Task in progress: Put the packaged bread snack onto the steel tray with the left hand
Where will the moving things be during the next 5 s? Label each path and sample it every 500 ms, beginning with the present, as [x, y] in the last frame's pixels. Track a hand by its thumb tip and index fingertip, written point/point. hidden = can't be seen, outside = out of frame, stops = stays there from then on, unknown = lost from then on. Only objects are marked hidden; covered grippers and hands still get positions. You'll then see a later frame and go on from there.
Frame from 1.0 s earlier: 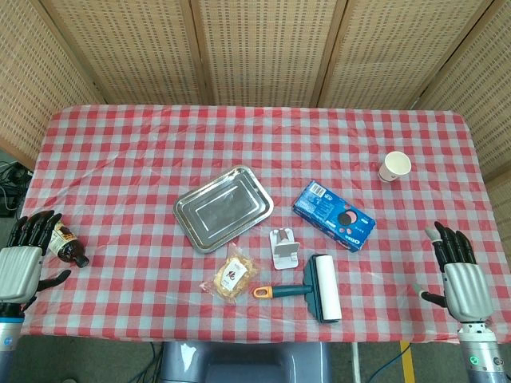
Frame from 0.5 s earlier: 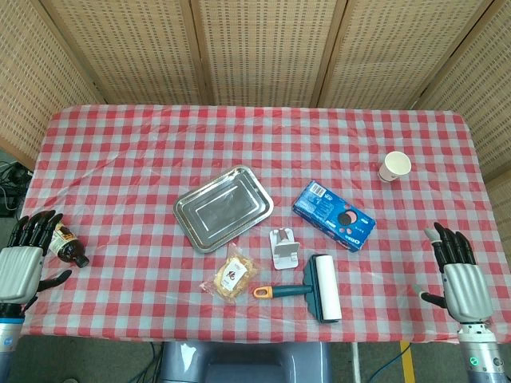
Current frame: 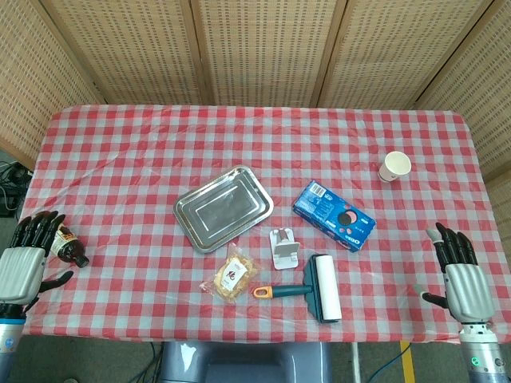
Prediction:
packaged bread snack: [232, 275] [232, 275] [232, 275] [232, 275] [232, 275] [232, 276] [230, 278] [223, 257] [204, 215] [205, 206] [207, 212]
left robot hand: [72, 273]/[64, 216] [106, 278]/[112, 221] [160, 290]/[183, 238] [190, 290]/[219, 242] [210, 294]/[245, 251] [212, 294]/[247, 255] [213, 290]/[244, 259] [209, 270]/[234, 238] [190, 229]/[211, 196] [192, 217]/[212, 180] [192, 220]/[212, 175]
right robot hand: [416, 286]/[428, 230] [417, 285]/[429, 228] [417, 285]/[429, 228] [417, 285]/[432, 228] [420, 283]/[437, 228] stops

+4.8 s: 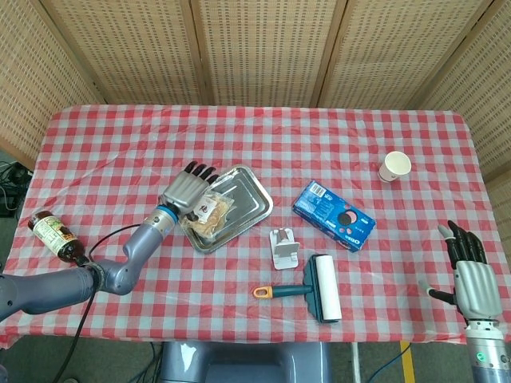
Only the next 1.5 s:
left robot hand: [196, 219]/[218, 176] [184, 221]/[204, 174] [110, 247]/[110, 188] [75, 272]/[67, 216]

